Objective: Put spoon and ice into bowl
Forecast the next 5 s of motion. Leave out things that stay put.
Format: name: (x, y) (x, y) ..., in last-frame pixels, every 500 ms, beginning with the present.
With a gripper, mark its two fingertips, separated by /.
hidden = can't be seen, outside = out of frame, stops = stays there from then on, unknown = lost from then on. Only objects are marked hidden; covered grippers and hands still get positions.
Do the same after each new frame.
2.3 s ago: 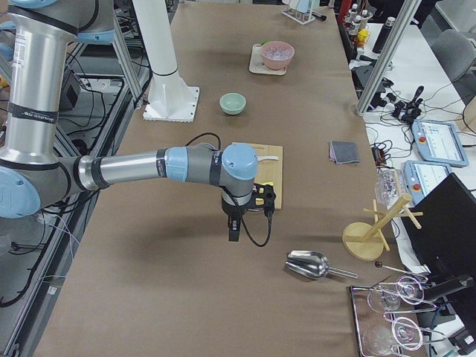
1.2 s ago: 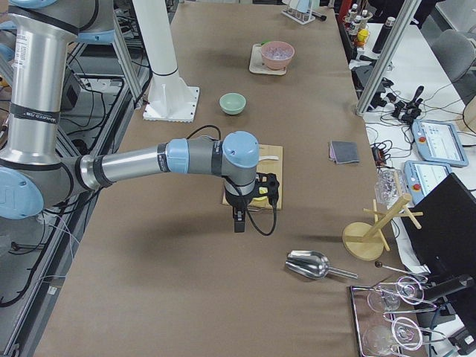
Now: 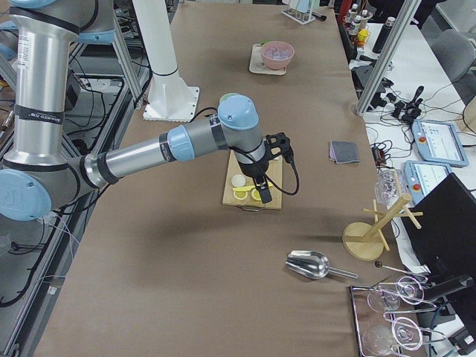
robot's left gripper: outside (290, 3)/(285, 8) (287, 30)/(281, 36) (282, 47)/(274, 53) (282, 51)/(275, 57) (282, 54)/(275, 59) (280, 56)/(274, 61) (279, 58)/(275, 61) (278, 58)/(276, 60) (278, 55)/(276, 57) (275, 60)/(274, 62)
robot's right gripper: (259, 178)/(267, 201) (266, 175)/(273, 198) (272, 153)/(275, 174) (270, 148)/(271, 167) (269, 147)/(270, 166) stops

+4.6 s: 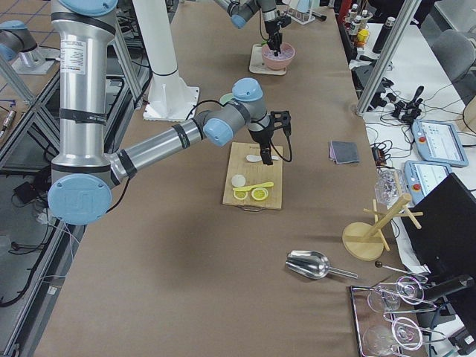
clear ice cube: (277, 54) hidden hidden hidden hidden hidden hidden hidden hidden (232, 106) (232, 106)
robot's left gripper: (279, 55)/(276, 57) (271, 65)/(269, 66) (247, 86)/(245, 87) (237, 96)/(235, 97) (235, 97)/(231, 98) (250, 79)/(244, 79) (276, 46)/(270, 47) (288, 11)/(281, 15) outside/(280, 3) stops
robot's right gripper: (269, 145)/(270, 164) (269, 144)/(270, 163) (269, 143)/(270, 162) (269, 143)/(270, 162) (269, 142)/(270, 161) (269, 141)/(271, 160) (269, 137)/(270, 154) (270, 139)/(271, 154) (269, 141)/(271, 155) (269, 151)/(271, 164) (270, 155)/(270, 163)

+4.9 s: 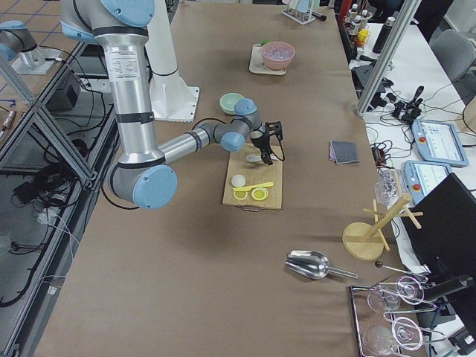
white spoon: (261, 158) (261, 158) (260, 153) (258, 139) (253, 117) (244, 107) (239, 105) (237, 106) stops
robot's left gripper: outside/(280, 3) outside/(280, 3) outside/(280, 3) (286, 0)/(279, 4) (284, 2)/(278, 6) (283, 3)/(277, 7) (282, 3)/(277, 8) (283, 4)/(278, 8) (283, 4)/(278, 8) outside/(277, 6) outside/(269, 5)
robot's right gripper: (270, 154)/(271, 164) (269, 155)/(269, 162) (269, 155)/(269, 158) (268, 140)/(268, 143) (259, 116)/(258, 118) (246, 105)/(243, 107) (244, 107)/(242, 108) (243, 106)/(241, 108) (249, 99)/(242, 106) (263, 90)/(255, 101) (278, 99)/(273, 111)

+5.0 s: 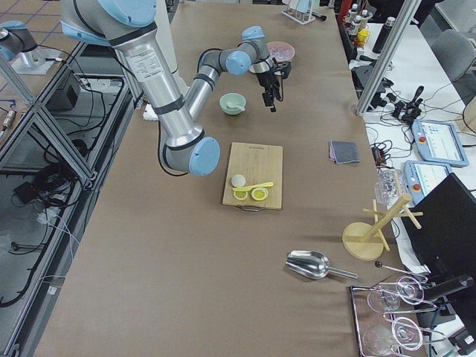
robot's left gripper: outside/(269, 5) outside/(264, 2) outside stops
robot's right gripper: (279, 101)/(275, 112) (291, 129)/(293, 142) (287, 169)/(293, 188) (265, 216)/(272, 240) (243, 248)/(251, 273) (239, 242)/(242, 267) (227, 222)/(226, 247) (228, 220)/(227, 245) stops

